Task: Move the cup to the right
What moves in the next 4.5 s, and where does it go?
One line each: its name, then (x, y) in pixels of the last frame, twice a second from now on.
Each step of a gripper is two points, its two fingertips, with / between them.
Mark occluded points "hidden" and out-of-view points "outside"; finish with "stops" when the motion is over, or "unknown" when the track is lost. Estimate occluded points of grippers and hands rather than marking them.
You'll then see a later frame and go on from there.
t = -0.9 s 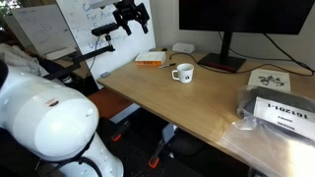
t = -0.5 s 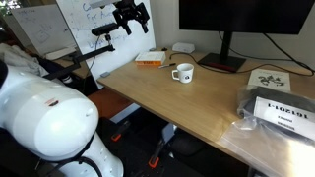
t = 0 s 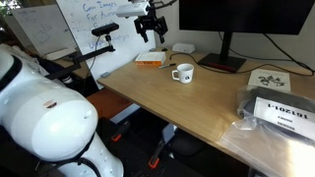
white mug with black logo: (184, 73) (184, 73) (184, 73) (185, 73) (186, 73) (190, 74) (202, 78) (210, 82) (212, 83) (213, 83)
gripper: (162, 42)/(147, 41) (175, 56)/(162, 53) (180, 65)/(168, 62) (180, 73)/(172, 71) (180, 72)/(178, 71) (186, 71)/(184, 70) (200, 71)/(198, 71) (208, 79)/(206, 78) (208, 80)/(206, 79) (211, 74)/(202, 70)

